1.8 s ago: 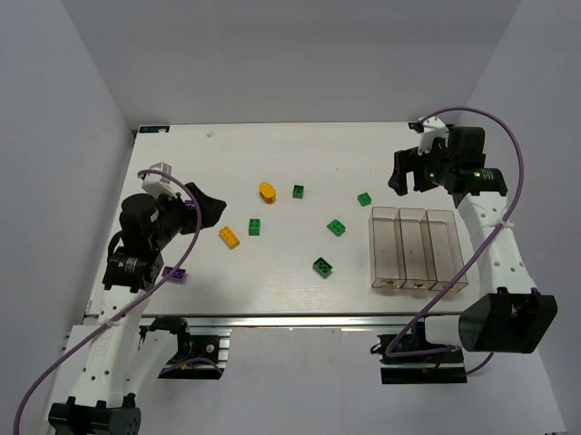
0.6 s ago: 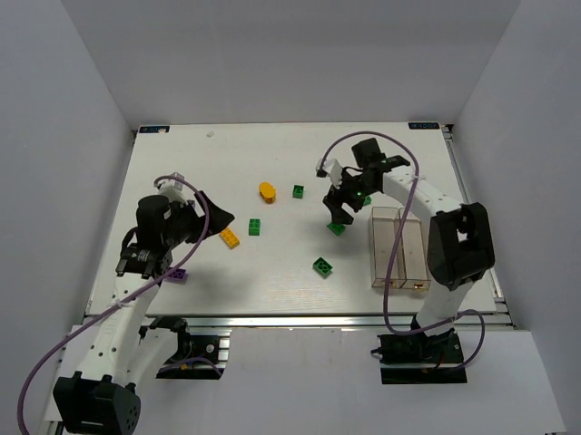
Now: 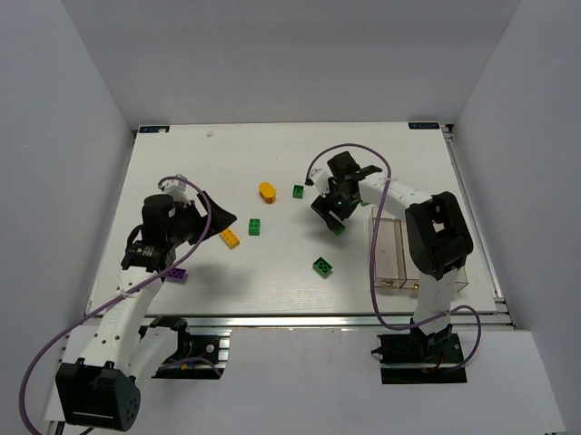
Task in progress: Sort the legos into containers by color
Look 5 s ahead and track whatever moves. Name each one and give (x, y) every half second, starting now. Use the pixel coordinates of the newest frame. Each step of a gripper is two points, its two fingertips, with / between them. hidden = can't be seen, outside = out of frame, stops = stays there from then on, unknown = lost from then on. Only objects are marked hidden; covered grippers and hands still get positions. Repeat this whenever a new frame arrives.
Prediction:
green lego brick: (336, 227) (336, 227) (336, 218) (358, 218) (379, 230) (386, 237) stops
green lego brick: (254, 227) (254, 227) (254, 227) (254, 227) (254, 227) (254, 227) (254, 227) (255, 227) (313, 215) (373, 212) (388, 237)
robot's left gripper: (215, 226)/(235, 217) (217, 227)/(237, 217) (221, 227)/(241, 216) (233, 222)/(255, 215) (243, 220)/(268, 216) (241, 219)/(267, 218) (245, 220)/(265, 221) (250, 229)/(260, 229) (301, 223)/(311, 224) (372, 218)/(379, 220) (382, 238)/(391, 239)
robot's right gripper: (331, 227)/(342, 212) (333, 232)/(343, 221) (333, 233)/(339, 227) (361, 212)/(369, 205) (382, 239)/(390, 233) (380, 243)/(395, 232) (382, 226)/(396, 217) (379, 223)/(393, 214) (393, 203)/(393, 203) (417, 182)/(420, 182) (416, 187)/(419, 187)

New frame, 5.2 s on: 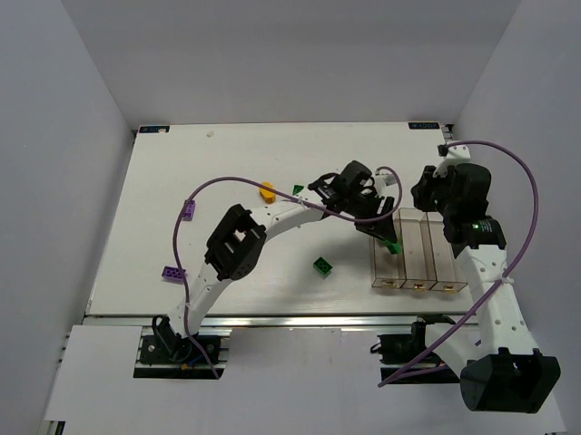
green lego brick: (392, 246) (388, 261) (388, 261) stops
small green lego brick: hidden hidden (364, 198) (364, 198) (364, 198) (364, 198) hidden hidden (392, 247) stops
robot's left gripper: (384, 237)/(396, 240) (374, 225)/(377, 226) (295, 213)/(317, 213) (280, 224)/(303, 223) (278, 229)/(301, 226) (280, 229)/(303, 227) (286, 233)/(309, 230) (293, 245)/(316, 244) (300, 255)/(323, 256) (306, 265)/(330, 268) (308, 264)/(334, 268)
robot's right gripper: (414, 188)/(419, 188) (386, 199)/(405, 187) (363, 202)/(381, 191) (357, 194)/(378, 184) (355, 194)/(372, 185) (358, 203)/(371, 196) (355, 197)/(362, 193) (378, 206)/(386, 201) (379, 236)/(391, 228) (376, 230)/(388, 221) (370, 233)/(382, 220)

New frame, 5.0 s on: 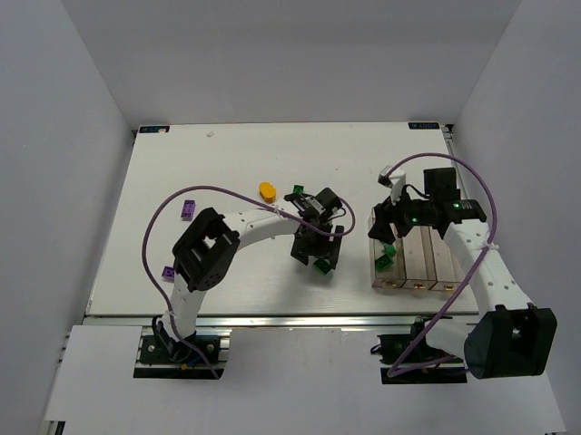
green lego brick: (322, 266) (322, 266) (322, 266) (320, 266) hidden hidden (389, 260) stops
robot's left gripper: (309, 264)/(334, 268) (311, 266)/(338, 272) (309, 266)/(331, 274) (311, 265)/(329, 272) (363, 239)/(381, 245) (380, 244)/(397, 250) (381, 242)/(401, 249) (346, 215)/(349, 215) (269, 224)/(298, 223) (234, 240)/(264, 231) (221, 247)/(250, 233)
robot's right gripper: (369, 233)/(382, 220) (369, 231)/(382, 218) (370, 225)/(384, 212) (376, 219)/(385, 210) (406, 194)/(406, 194) (411, 193)/(411, 193) (405, 195)/(410, 193) (389, 190)/(394, 188) (339, 192)/(351, 186) (304, 183)/(325, 180) (288, 187)/(311, 183)

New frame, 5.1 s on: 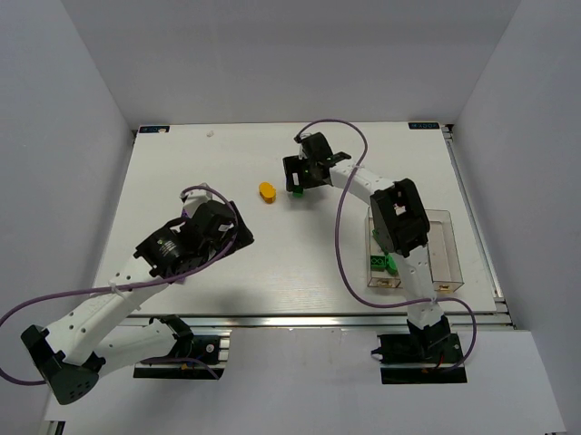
small green lego brick: (298, 191) (298, 191) (300, 191) (316, 180) hidden hidden (380, 246) stops
robot's left gripper: (221, 247)/(250, 233) (218, 250)/(247, 236) (215, 253)/(243, 238) (215, 260)/(242, 245) (224, 258)/(252, 246) (227, 250)/(257, 243) (225, 249)/(254, 240) (224, 250)/(251, 239) (224, 241)/(251, 228) (212, 254)/(239, 239) (210, 261)/(236, 245)
robot's right gripper: (289, 188)/(311, 183) (291, 188)/(306, 185) (295, 191)/(304, 188) (302, 180)/(309, 175) (351, 188)/(358, 182) (369, 226)/(377, 221) (371, 239)/(385, 229) (366, 229)/(379, 216) (327, 214)/(336, 199) (280, 194)/(295, 180) (267, 195)/(285, 183)

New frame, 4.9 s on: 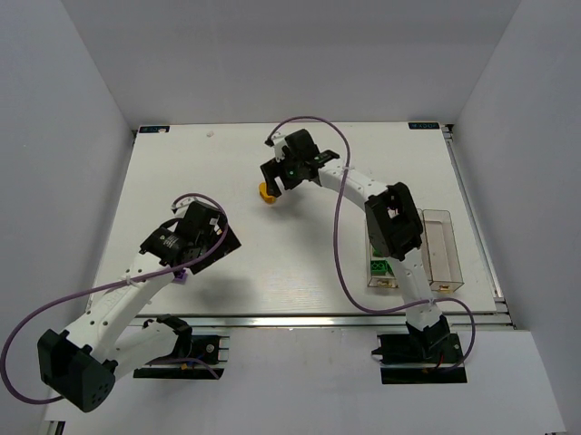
rounded yellow lego piece: (267, 192) (267, 192) (271, 193) (336, 181) hidden (407, 233) (412, 252) (407, 242) stops
long yellow lego brick: hidden (229, 237) (229, 237) (229, 237) hidden hidden (229, 237) (229, 237) (229, 237) (231, 237) (275, 218)
robot's left gripper: (210, 261)/(236, 245) (211, 262)/(237, 245) (212, 264)/(238, 247) (222, 261)/(247, 246) (229, 253)/(256, 242) (231, 248)/(257, 238) (228, 244)/(255, 234) (221, 239)/(248, 230) (220, 244)/(242, 238) (226, 240)/(236, 237) (276, 215)/(286, 212)
robot's right gripper: (268, 193)/(286, 181) (259, 204)/(276, 191) (266, 196)/(275, 189) (332, 183)/(345, 174) (384, 221)/(400, 219) (401, 230)/(417, 231) (396, 234)/(418, 234) (375, 218)/(386, 211) (371, 217)/(382, 209) (371, 217)/(383, 209) (384, 209)/(384, 209)

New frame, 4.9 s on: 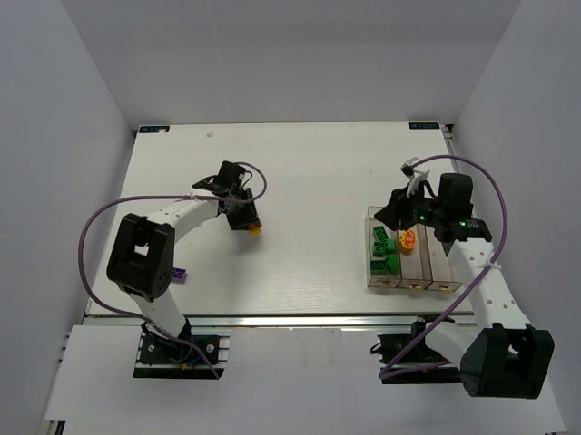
long yellow lego brick: (252, 226) (349, 194) (399, 215) (414, 236) (411, 267) stops
purple lego brick: hidden hidden (188, 209) (188, 209) (188, 209) hidden (188, 209) (188, 209) (188, 209) (188, 209) (249, 195)
robot's left gripper: (251, 228)/(260, 225) (348, 199)/(355, 197) (401, 221)/(406, 219) (408, 232)/(418, 228) (408, 223)/(411, 222) (299, 164)/(318, 158) (193, 205)/(218, 196) (175, 215)/(199, 208) (177, 220)/(197, 216) (182, 215)/(193, 213) (242, 205)/(250, 202)
robot's right gripper: (376, 214)/(383, 210) (406, 185)/(406, 185) (420, 173)/(420, 173) (420, 174)/(420, 174) (405, 178)/(409, 177) (372, 199)/(380, 191) (351, 221)/(361, 211) (352, 225)/(364, 213) (355, 226)/(368, 214) (356, 225)/(368, 213) (349, 215)/(359, 210)

